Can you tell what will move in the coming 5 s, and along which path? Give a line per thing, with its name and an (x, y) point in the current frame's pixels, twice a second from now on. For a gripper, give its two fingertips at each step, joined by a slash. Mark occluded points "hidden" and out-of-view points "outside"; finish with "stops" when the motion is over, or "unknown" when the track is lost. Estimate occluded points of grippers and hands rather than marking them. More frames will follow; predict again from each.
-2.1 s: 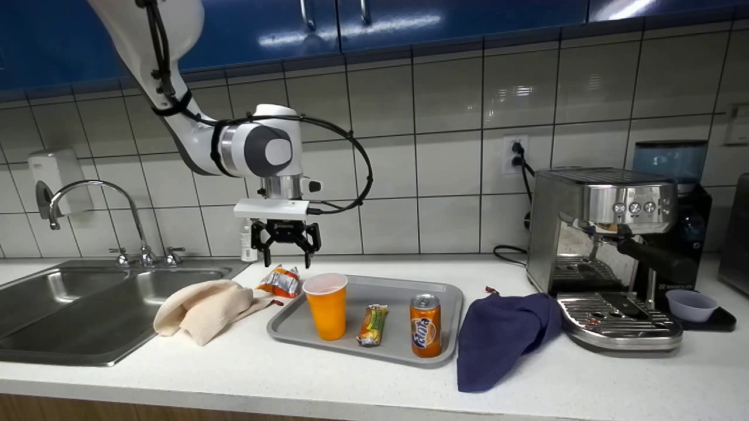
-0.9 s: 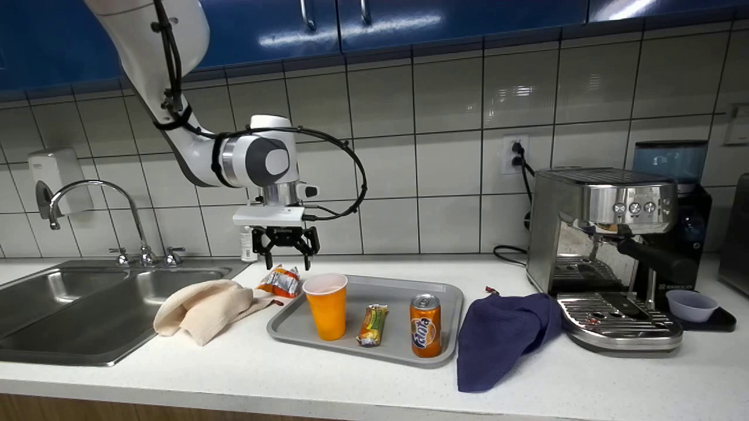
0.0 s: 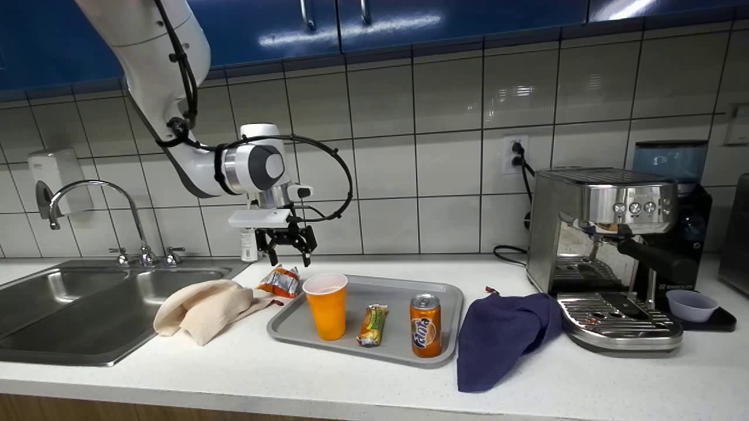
gripper: (307, 265)/(276, 266) (304, 268)/(277, 266) (303, 271)/(280, 267) (302, 270)/(282, 265) (299, 271)/(283, 264) (296, 274)/(283, 267) (296, 275)/(283, 267) (295, 275)/(286, 269) stops

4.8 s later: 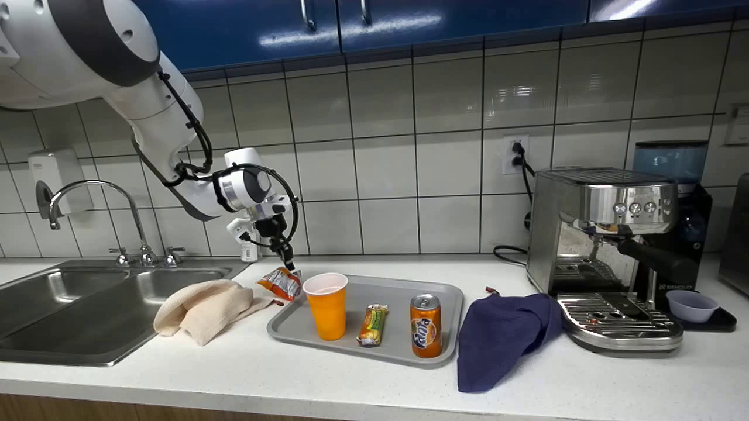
gripper: (292, 270)/(291, 270) (294, 271)/(289, 268) (296, 266)/(286, 259) (294, 262)/(283, 254) (290, 263)/(281, 255) (288, 262)/(279, 255) (289, 268)/(280, 261) (289, 272)/(280, 264) stops

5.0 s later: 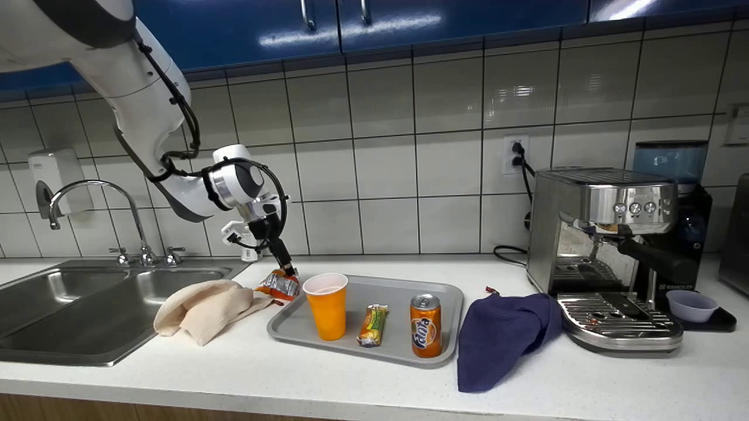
orange snack bag: (280, 285) (280, 285) (280, 285) (280, 287) (280, 288) (277, 285) (275, 283) (277, 273) (283, 270) (293, 269) (302, 269)
gripper: (293, 274)/(284, 267) (293, 275)/(284, 268) (293, 276)/(285, 269) (293, 278)/(288, 274) (290, 278)/(290, 277) (287, 279)/(287, 279) (285, 273)/(285, 273) (286, 262)/(286, 262) (292, 254)/(292, 254) (301, 253)/(301, 253) (311, 259)/(311, 258)

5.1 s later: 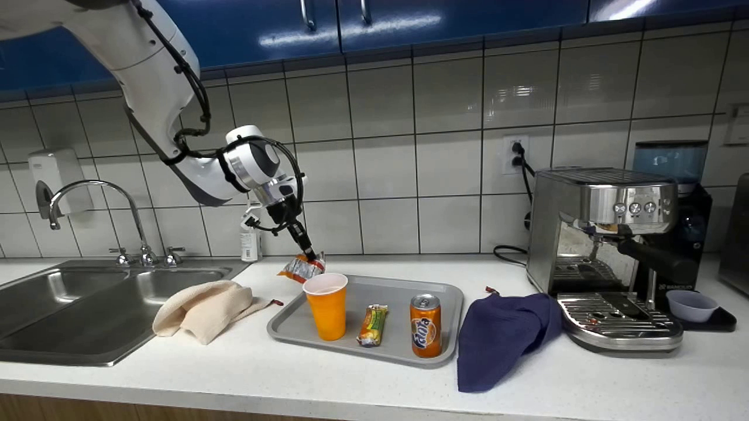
orange snack bag: (303, 269) (313, 272) (318, 275) (321, 278) (321, 282) (322, 287) stops
gripper: (313, 259)/(313, 259) (324, 264)/(324, 263) (330, 268)/(330, 267) (332, 269)/(332, 269) (334, 270)/(331, 266) (331, 263)/(324, 256) (320, 256)/(311, 250) (309, 252)/(299, 247) (296, 254)/(286, 250) (285, 259)/(273, 255) (271, 266)/(258, 262)

